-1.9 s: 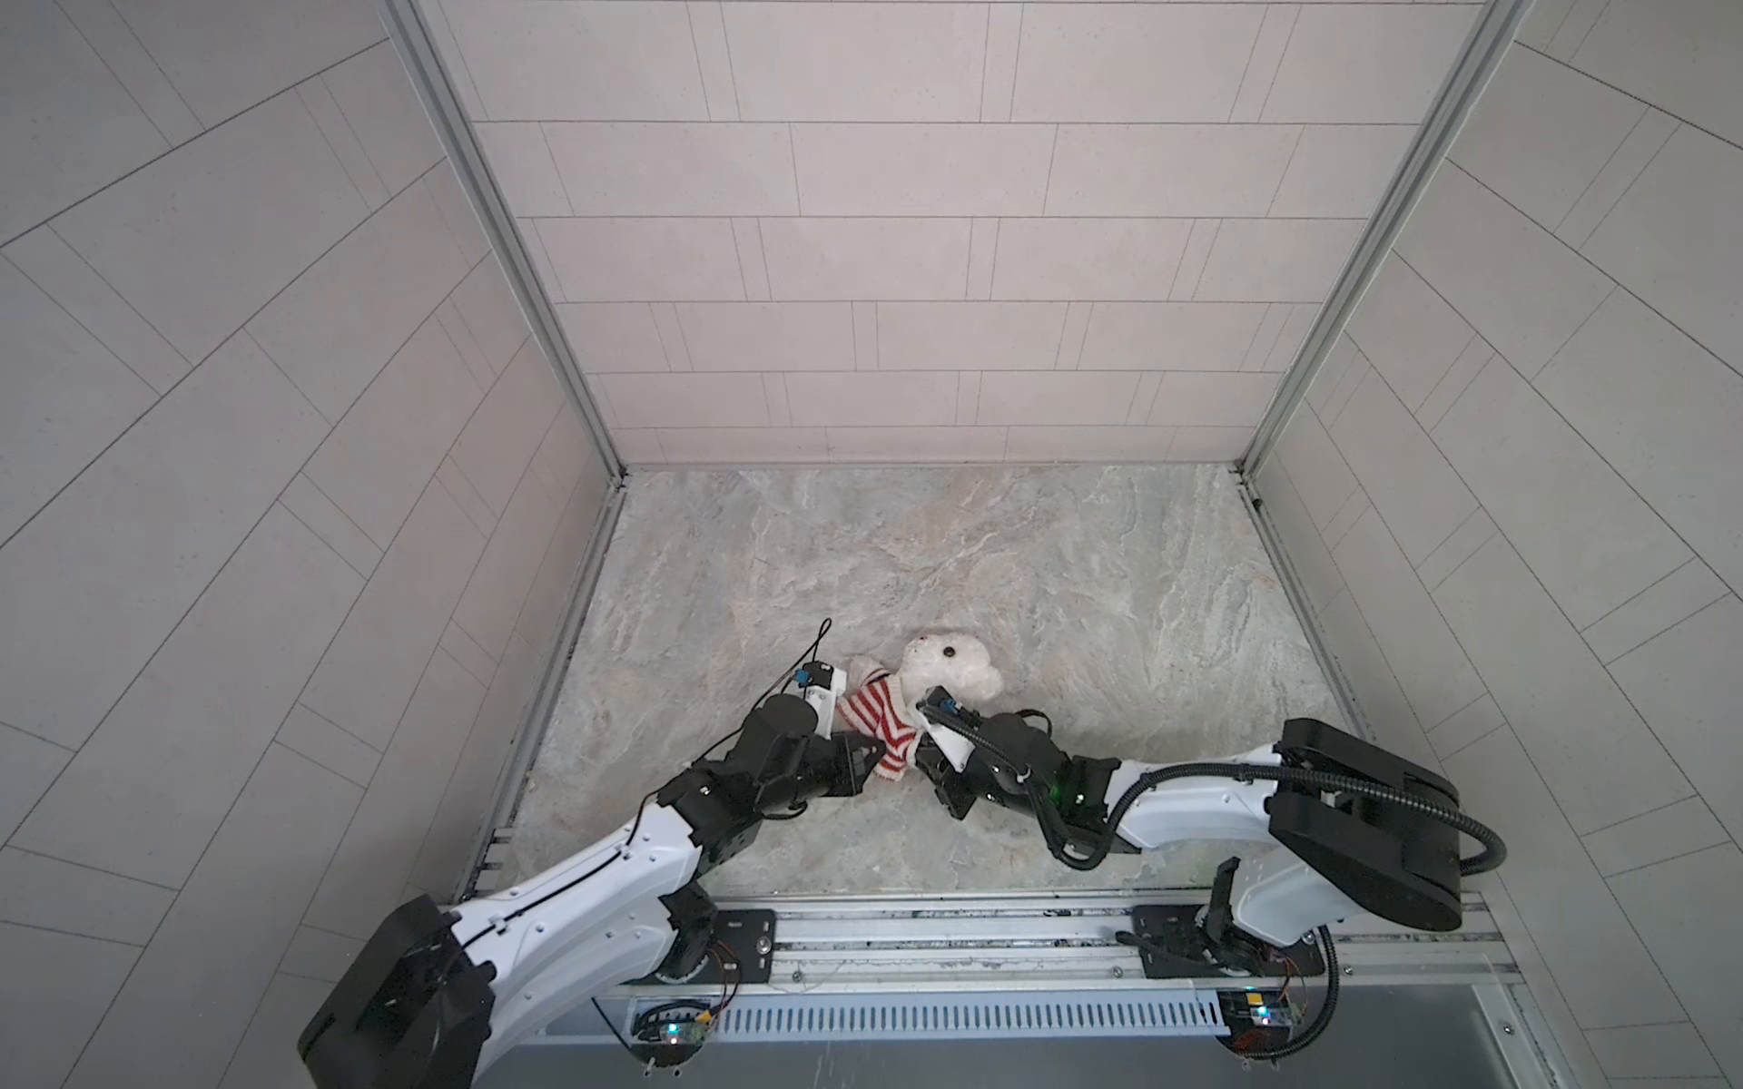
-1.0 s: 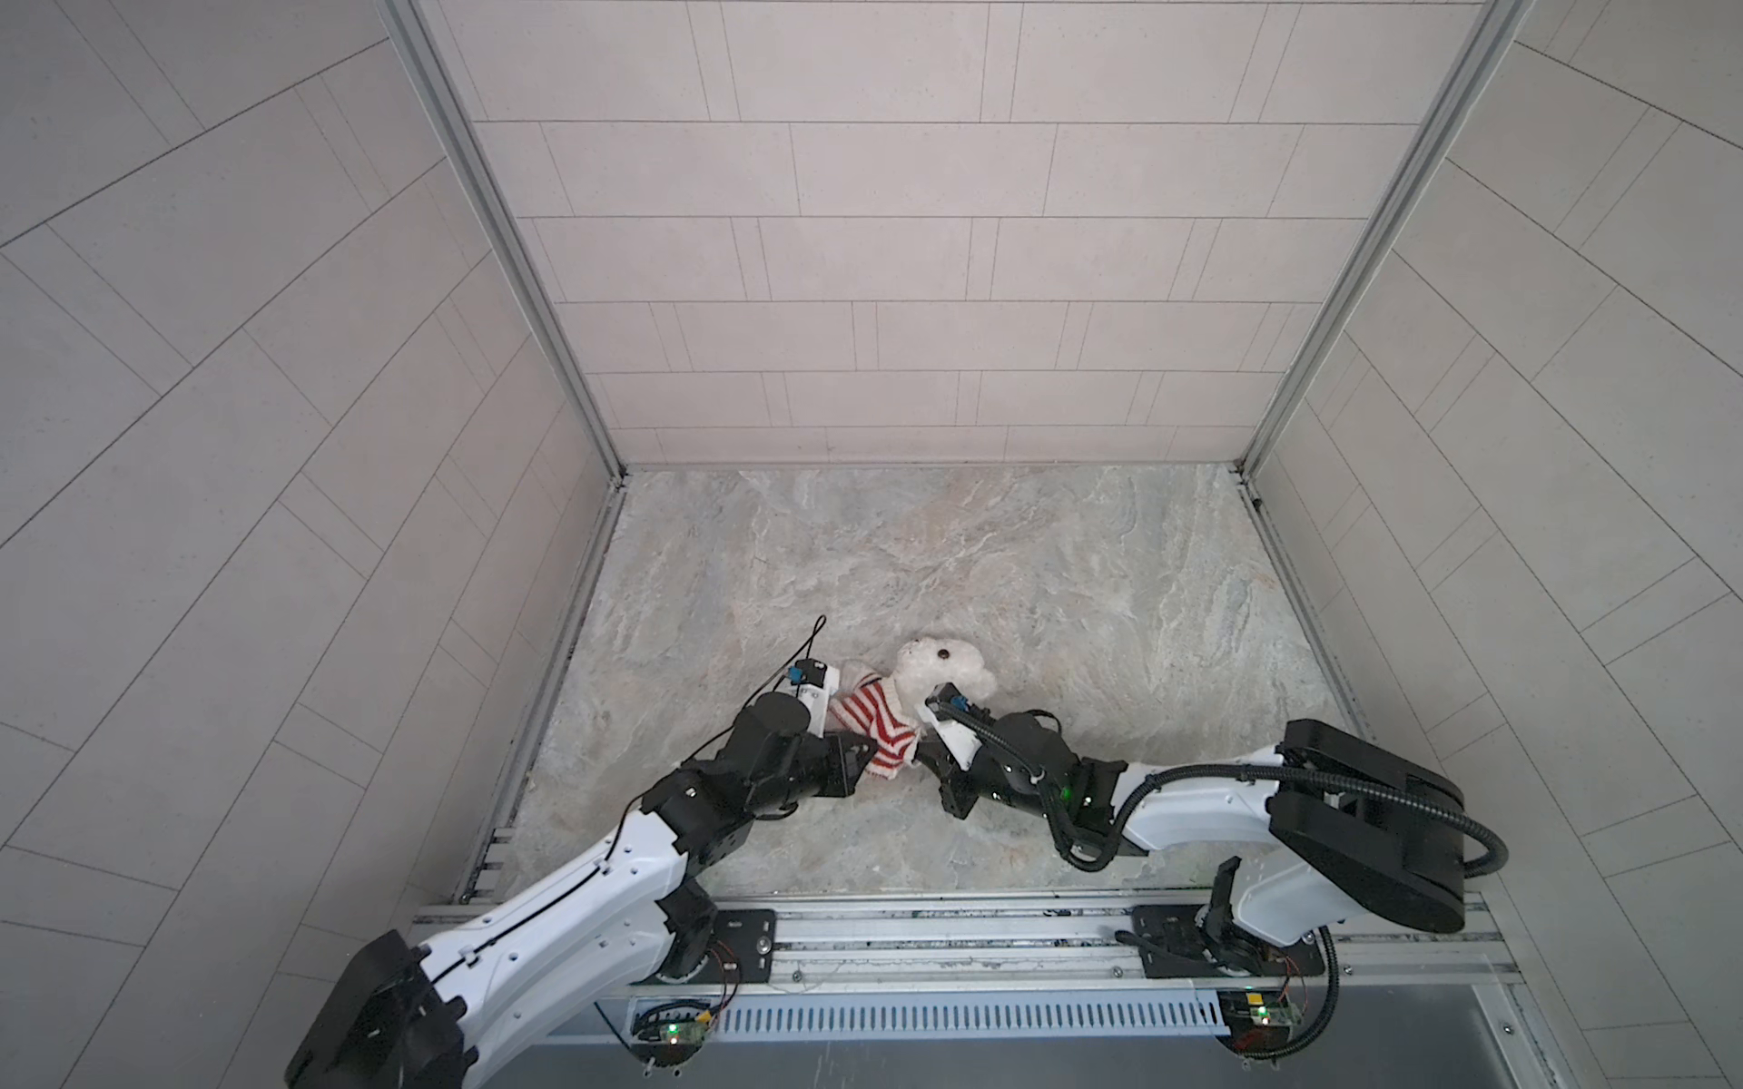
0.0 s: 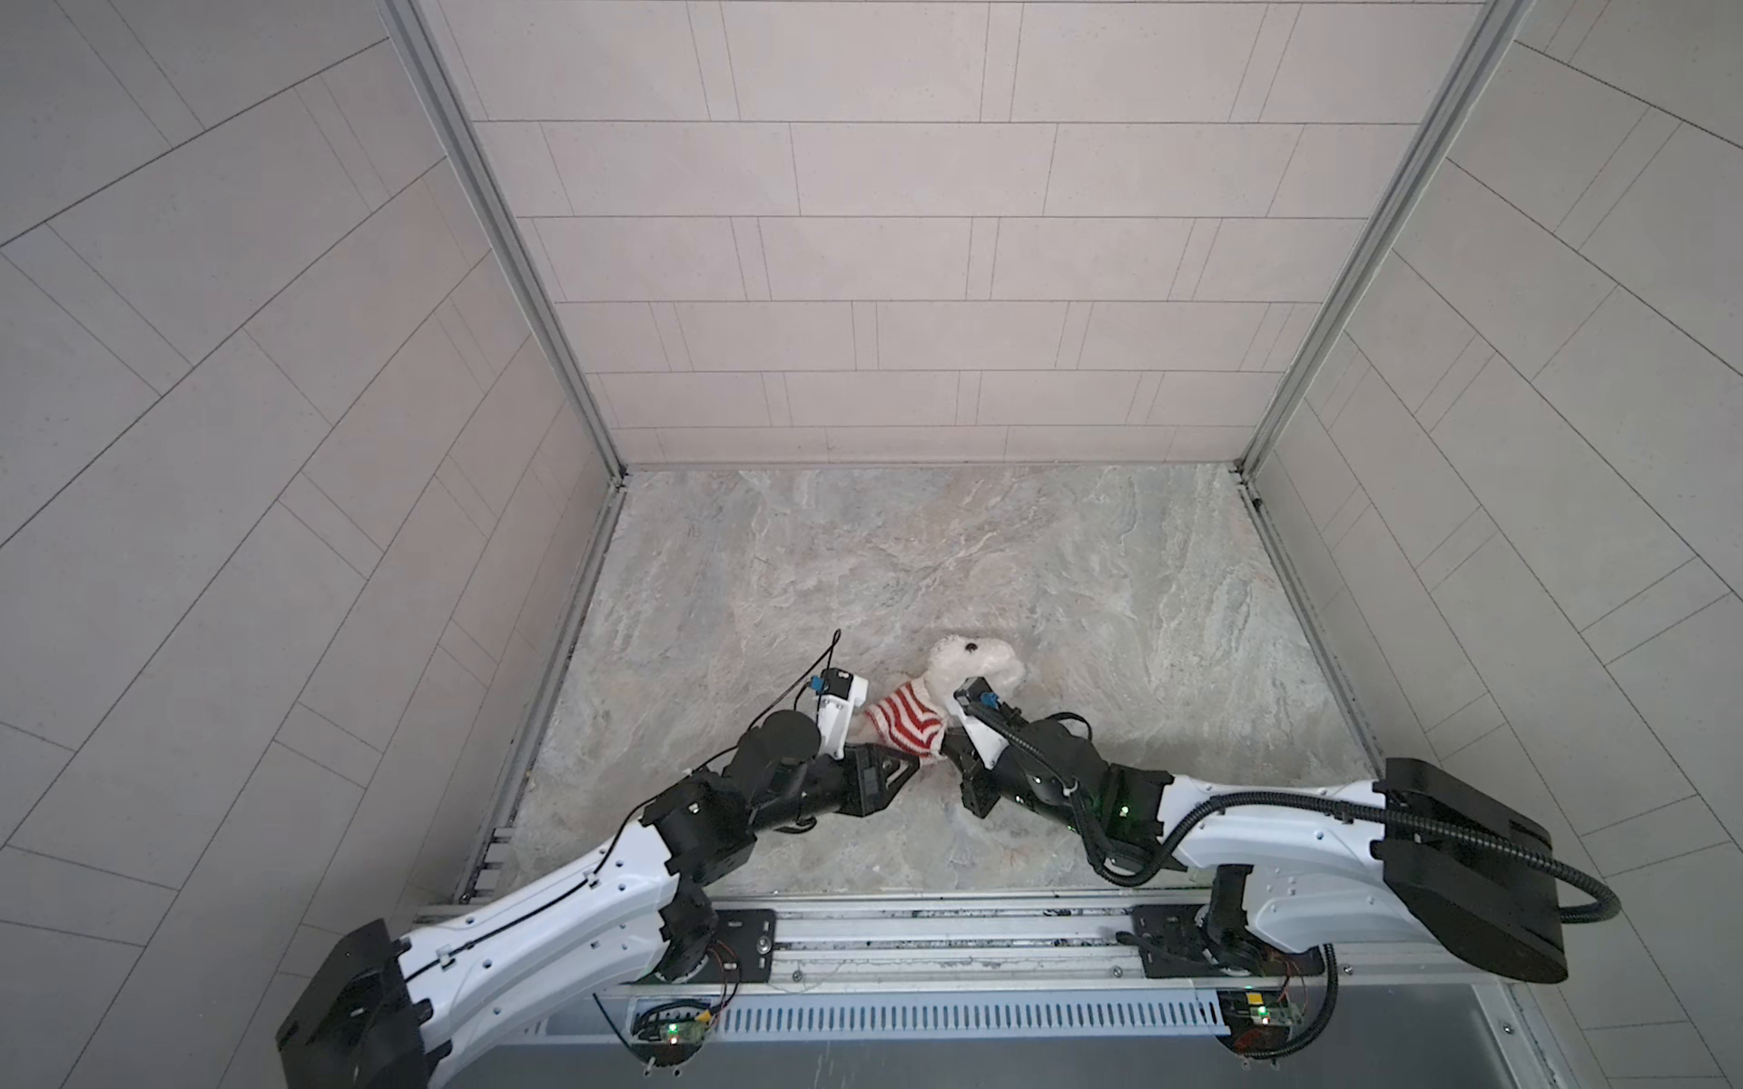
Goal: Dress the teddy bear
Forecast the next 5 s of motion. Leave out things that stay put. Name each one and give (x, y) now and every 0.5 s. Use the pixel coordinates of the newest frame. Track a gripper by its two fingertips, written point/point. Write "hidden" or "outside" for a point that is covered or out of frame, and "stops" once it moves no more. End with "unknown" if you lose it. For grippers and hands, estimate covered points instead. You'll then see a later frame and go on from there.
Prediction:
white teddy bear: (918, 711) (928, 721) (936, 731) (935, 742) (929, 757) (937, 776) (936, 763) (941, 742) (953, 738) stops
red and white striped sweater: (907, 721) (914, 732) (920, 742) (919, 751) (911, 757) (918, 778) (917, 762) (919, 746) (929, 743) stops
left gripper: (918, 757)/(918, 765) (904, 742)/(904, 750) (893, 735)/(893, 743) (883, 733)/(883, 742) (879, 729)/(879, 737) (884, 742)/(884, 750) (885, 752)/(885, 760) (892, 748)/(892, 756) (904, 750)/(904, 758) (919, 756)/(919, 764) (932, 758)/(932, 767)
right gripper: (948, 732)/(942, 746) (944, 734)/(939, 744) (947, 741)/(941, 749) (951, 754)/(946, 762) (941, 772)/(937, 780) (953, 791)/(950, 799) (945, 787)/(942, 795) (946, 780)/(943, 788) stops

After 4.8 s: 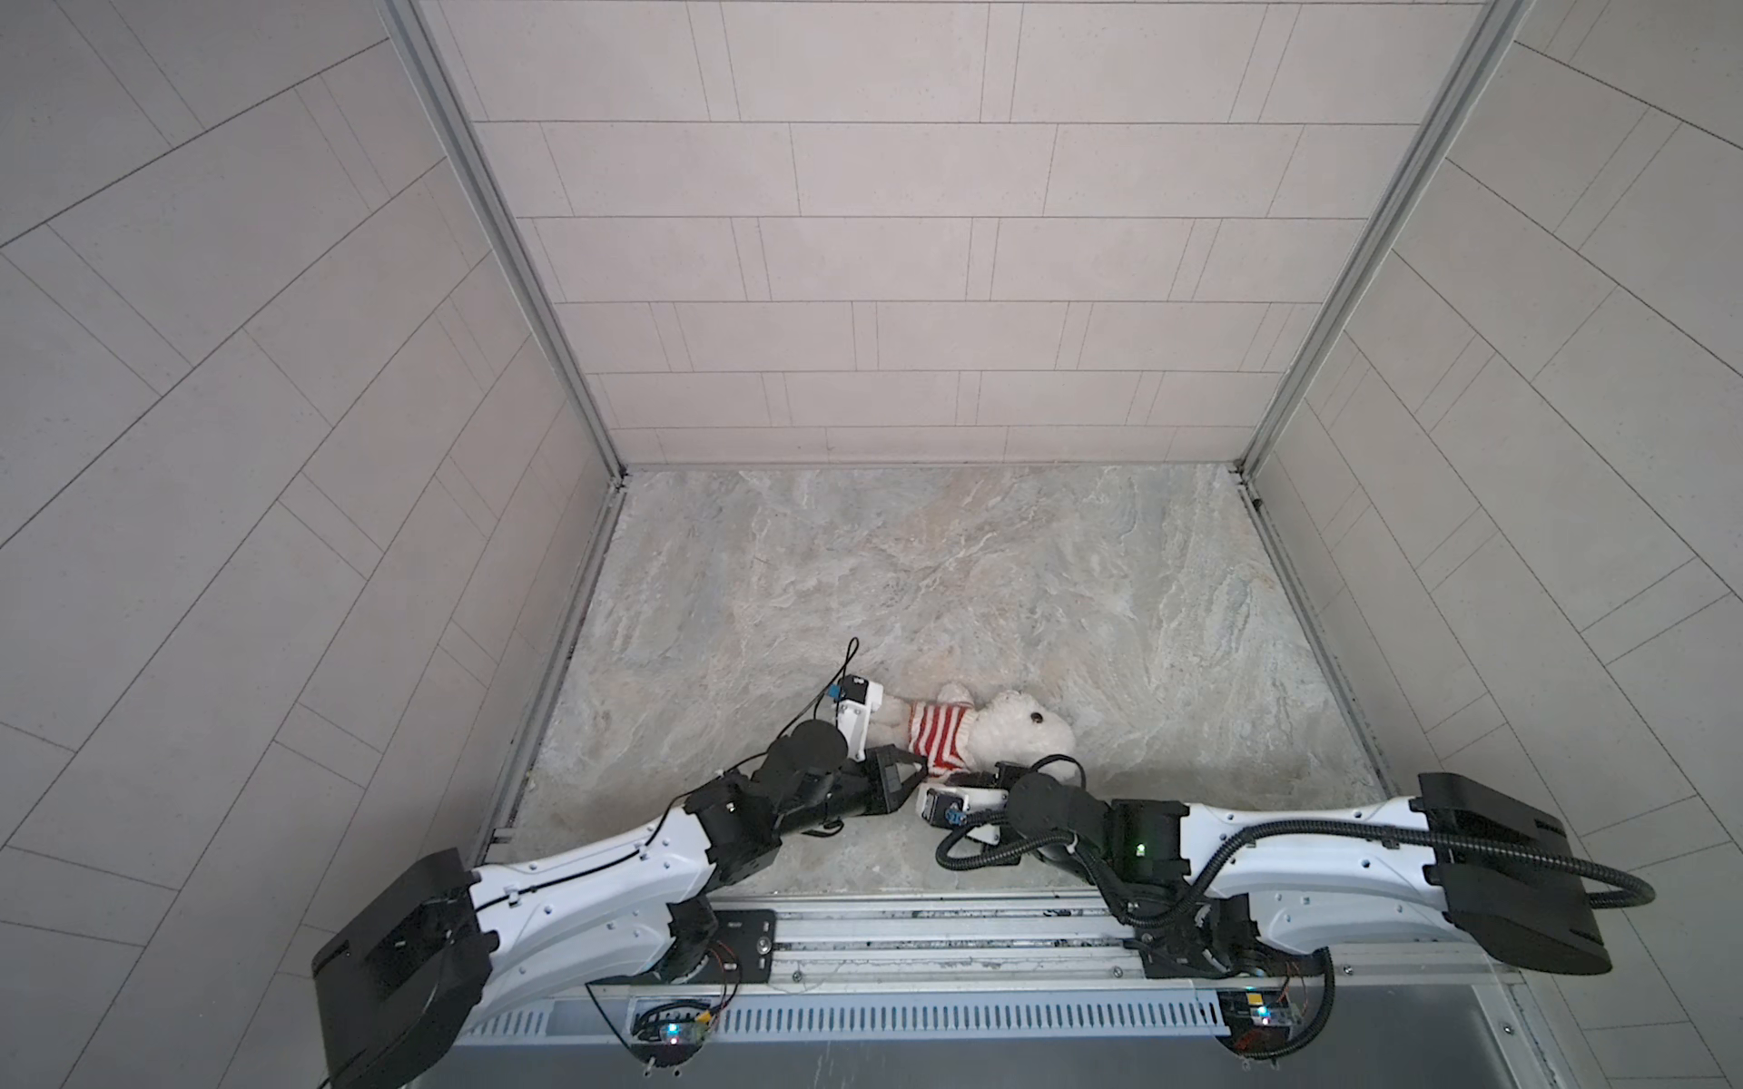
right gripper: (942, 776)/(940, 787) (950, 768)/(948, 779) (991, 770)/(989, 779) (982, 777)/(976, 792) (972, 779)/(965, 797) (964, 773)/(959, 787) (965, 772)/(960, 782) (978, 774)/(974, 782) (987, 746)/(983, 754) (986, 713)/(980, 722) (974, 691)/(968, 702)

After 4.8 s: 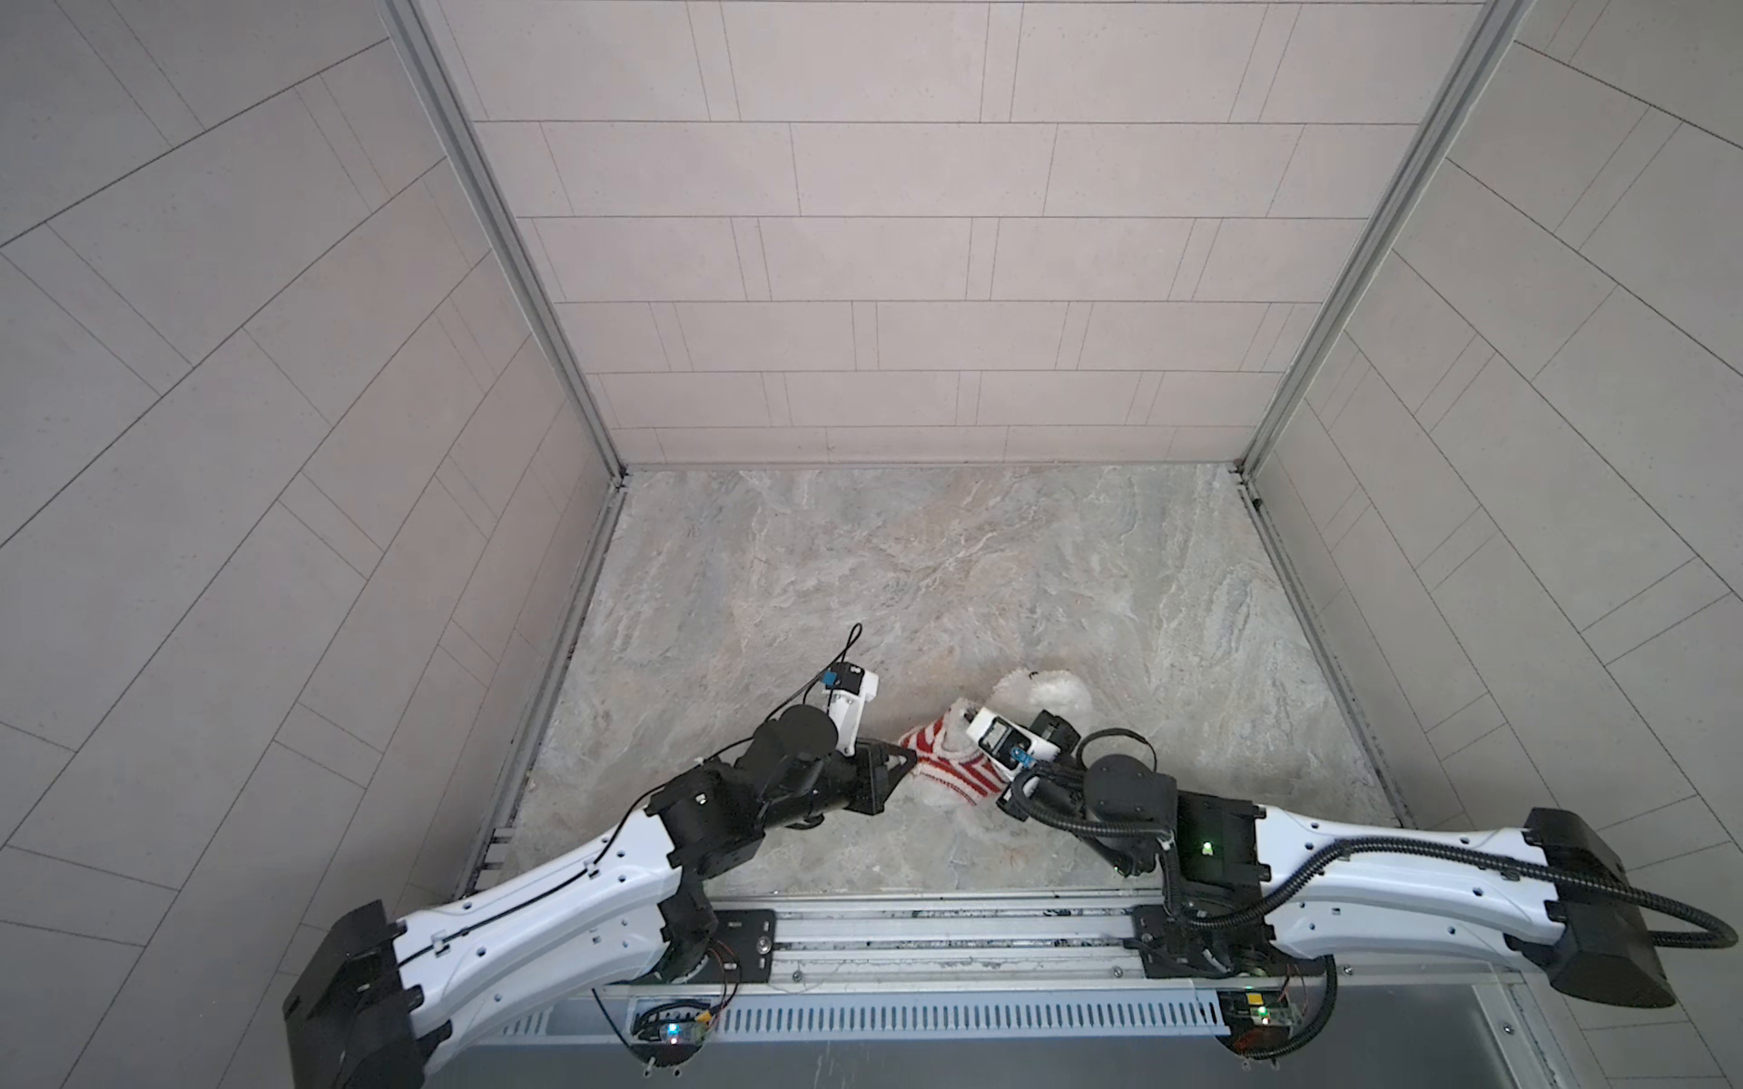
white teddy bear: (975, 735) (946, 712) (937, 700) (925, 692) (919, 690) (905, 685) (897, 683) (894, 683) (896, 683) (896, 683) (906, 710)
red and white striped sweater: (948, 757) (945, 718) (942, 702) (935, 686) (930, 681) (911, 679) (898, 678) (891, 678) (893, 678) (896, 678) (901, 707)
left gripper: (918, 751)/(918, 760) (909, 713)/(909, 721) (896, 683)/(896, 692) (889, 679)/(889, 692) (886, 678)/(882, 695) (902, 692)/(898, 708) (904, 716)/(900, 731) stops
right gripper: (975, 713)/(970, 724) (971, 647)/(965, 658) (959, 621)/(953, 632) (1024, 623)/(1006, 636) (1003, 612)/(986, 625) (971, 609)/(955, 624) (965, 628)/(949, 644) (974, 673)/(957, 690) (958, 704)/(940, 721) (944, 689)/(932, 703) (936, 737)/(925, 750)

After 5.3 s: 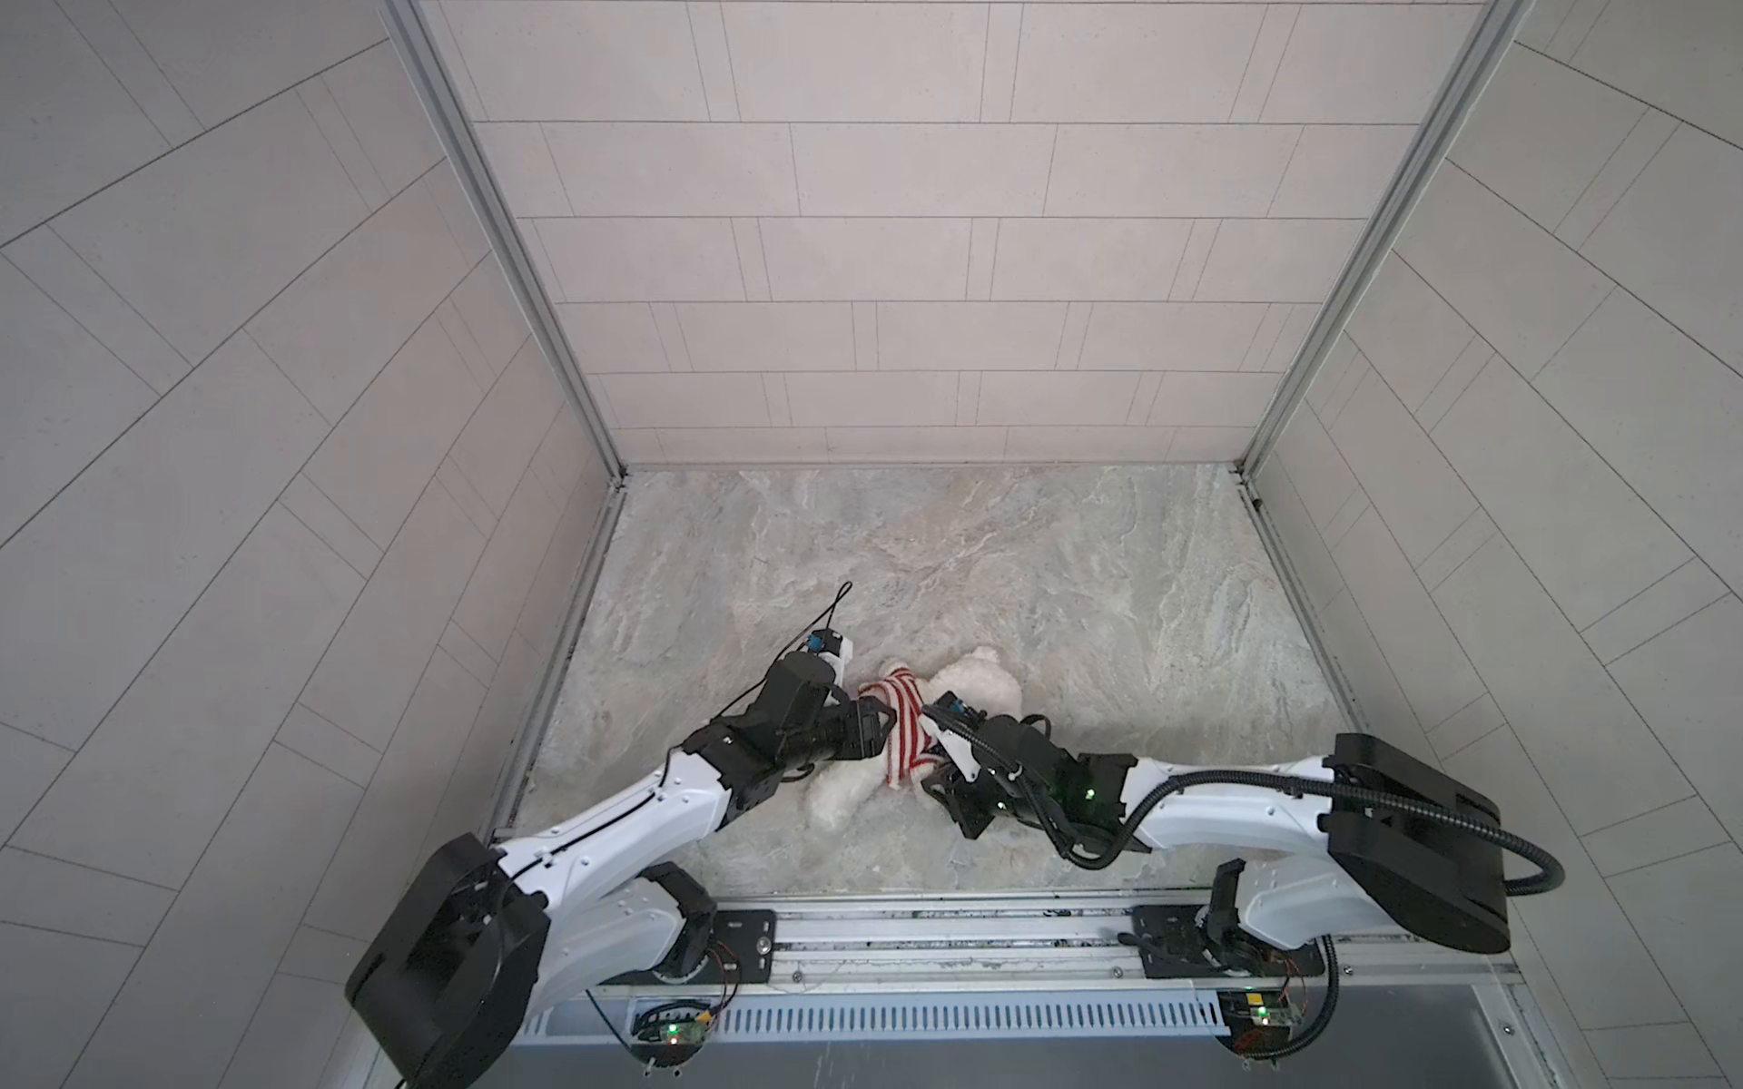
white teddy bear: (912, 727) (926, 731) (929, 730) (931, 728) (940, 718) (942, 703) (954, 692) (965, 682) stops
red and white striped sweater: (904, 724) (922, 738) (923, 738) (925, 736) (934, 726) (936, 711) (946, 699) stops
left gripper: (896, 711)/(893, 721) (908, 740)/(905, 753) (910, 745)/(907, 755) (909, 741)/(906, 752) (910, 721)/(908, 732) (924, 720)/(922, 731) (930, 714)/(928, 724) (936, 709)/(933, 717) (944, 703)/(942, 711) stops
right gripper: (931, 768)/(920, 781) (980, 668)/(962, 682) (987, 674)/(971, 689) (994, 678)/(976, 694) (1013, 680)/(991, 693) (1013, 674)/(994, 688) (1027, 671)/(1008, 683) (1040, 667)/(1021, 678) stops

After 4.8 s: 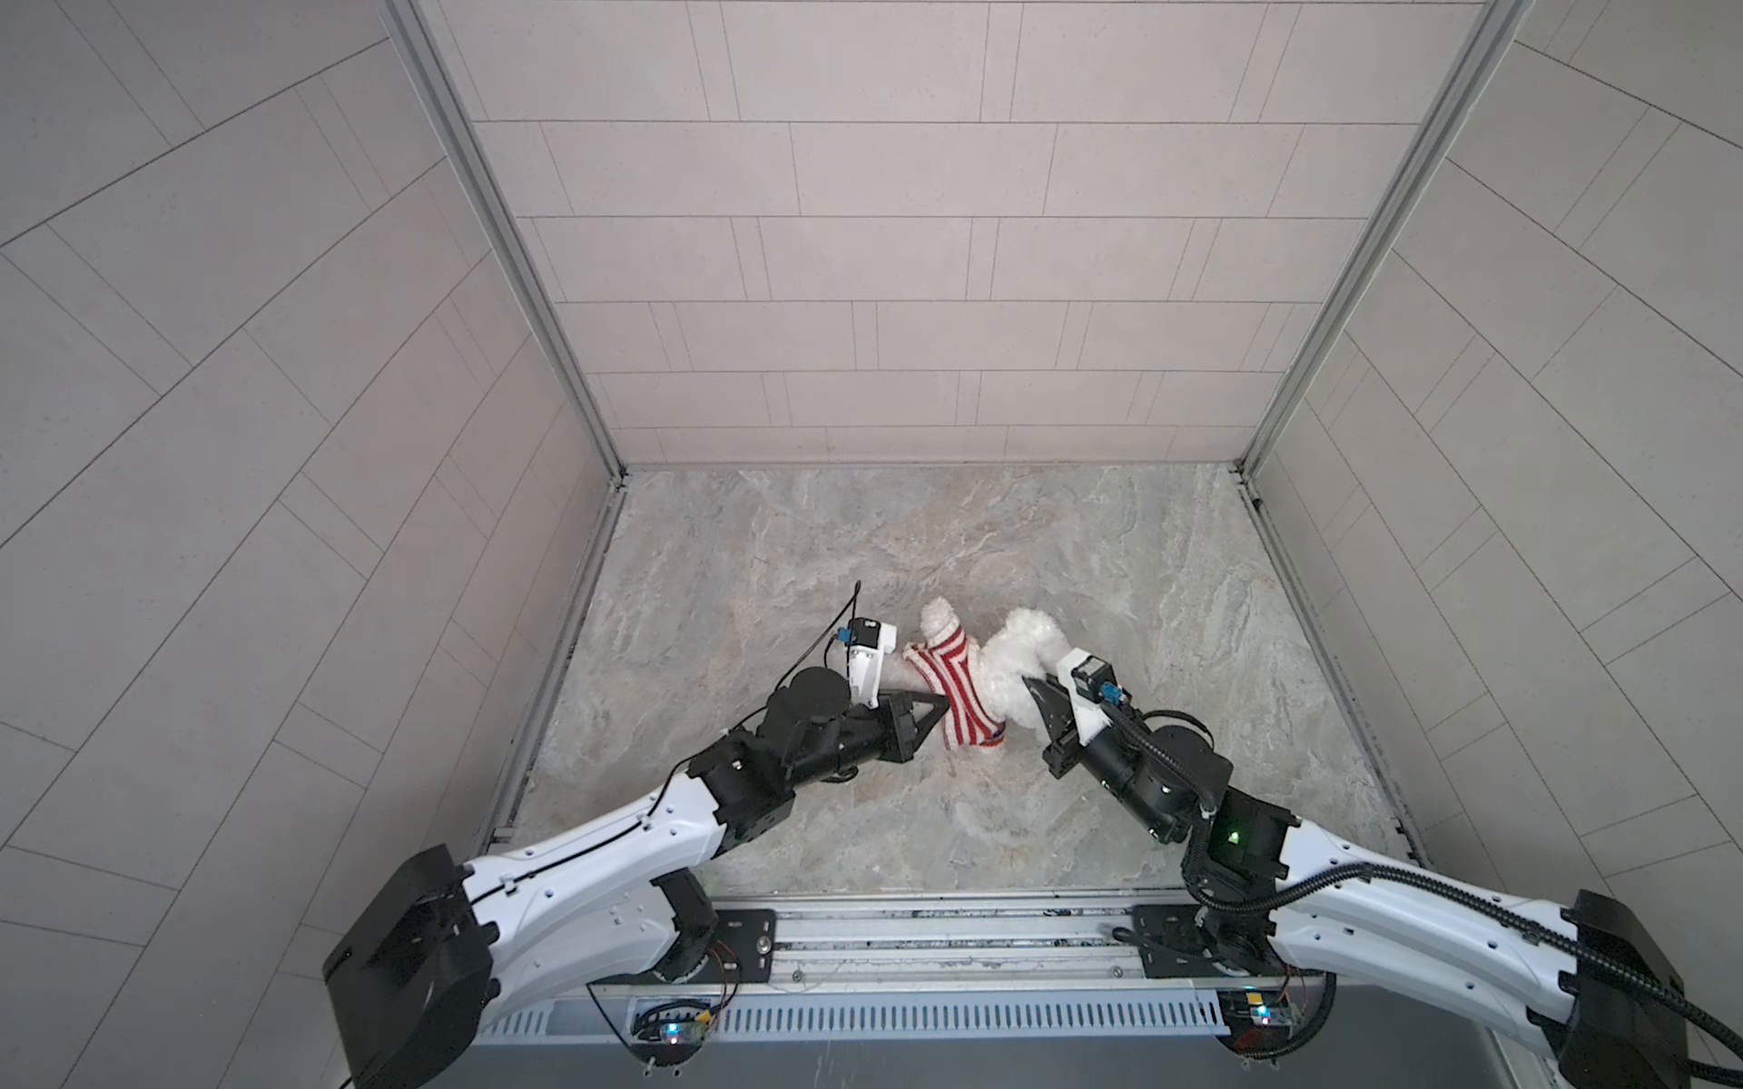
red and white striped sweater: (956, 686) (951, 698) (946, 709) (943, 720) (946, 723) (948, 720) (948, 710) (948, 692) stops
left gripper: (950, 697)/(950, 705) (933, 696)/(933, 704) (915, 695)/(915, 703) (904, 694)/(904, 702) (906, 690)/(906, 699) (894, 691)/(894, 699) (899, 707)/(898, 716) (939, 739)/(936, 749) (958, 749)/(958, 760) stops

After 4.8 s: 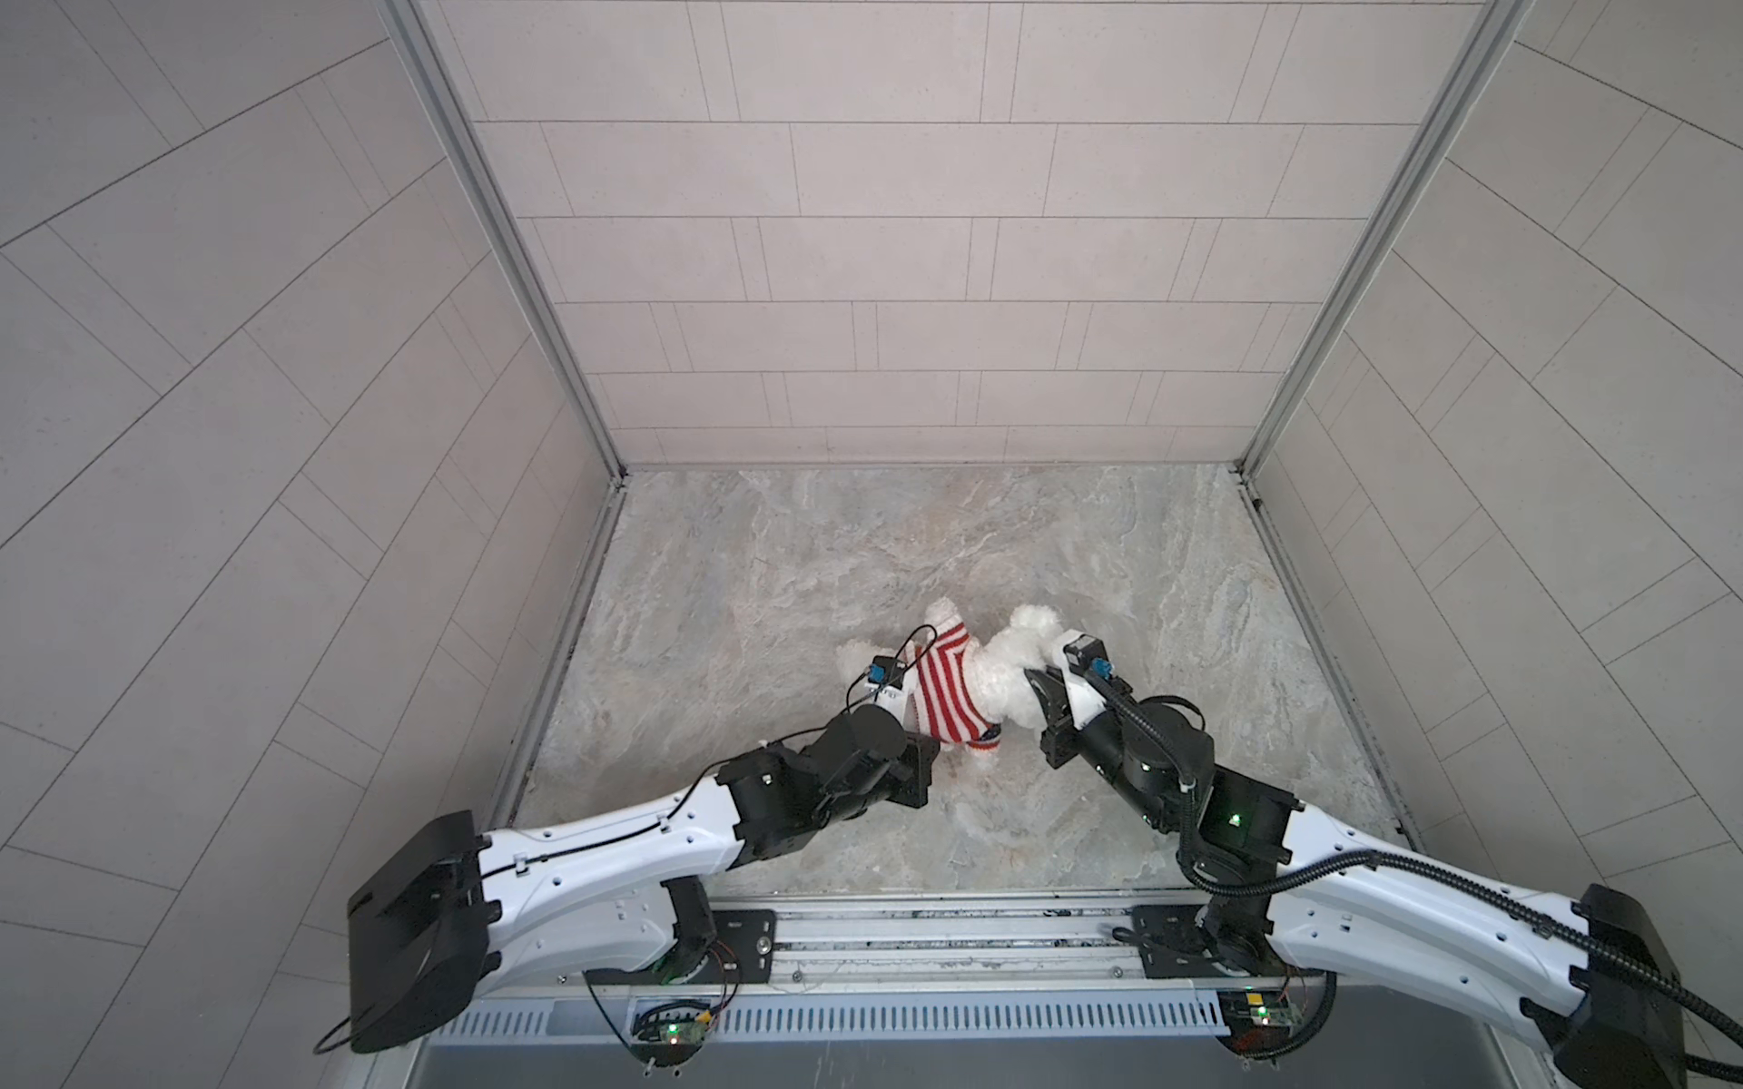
white teddy bear: (961, 678) (968, 671) (972, 667) (968, 667) (969, 674) (935, 699) (907, 720) (905, 723) (904, 724) (901, 727) (893, 735)
red and white striped sweater: (950, 689) (957, 679) (963, 676) (957, 676) (954, 677) (925, 700) (901, 721) stops
left gripper: (937, 738)/(937, 749) (976, 763)/(981, 774) (999, 755)/(1011, 764) (986, 735)/(996, 743) (966, 732)/(976, 741) (935, 737)/(944, 745) (911, 743)/(920, 751) stops
right gripper: (1046, 659)/(1024, 670) (1053, 652)/(1031, 661) (1057, 648)/(1035, 656) (1050, 648)/(1028, 656) (1049, 639)/(1020, 650) (1043, 655)/(1010, 682) (1031, 672)/(998, 710) (1008, 675)/(985, 701) (993, 680)/(981, 693) (997, 683)/(978, 705) (999, 694)/(991, 708)

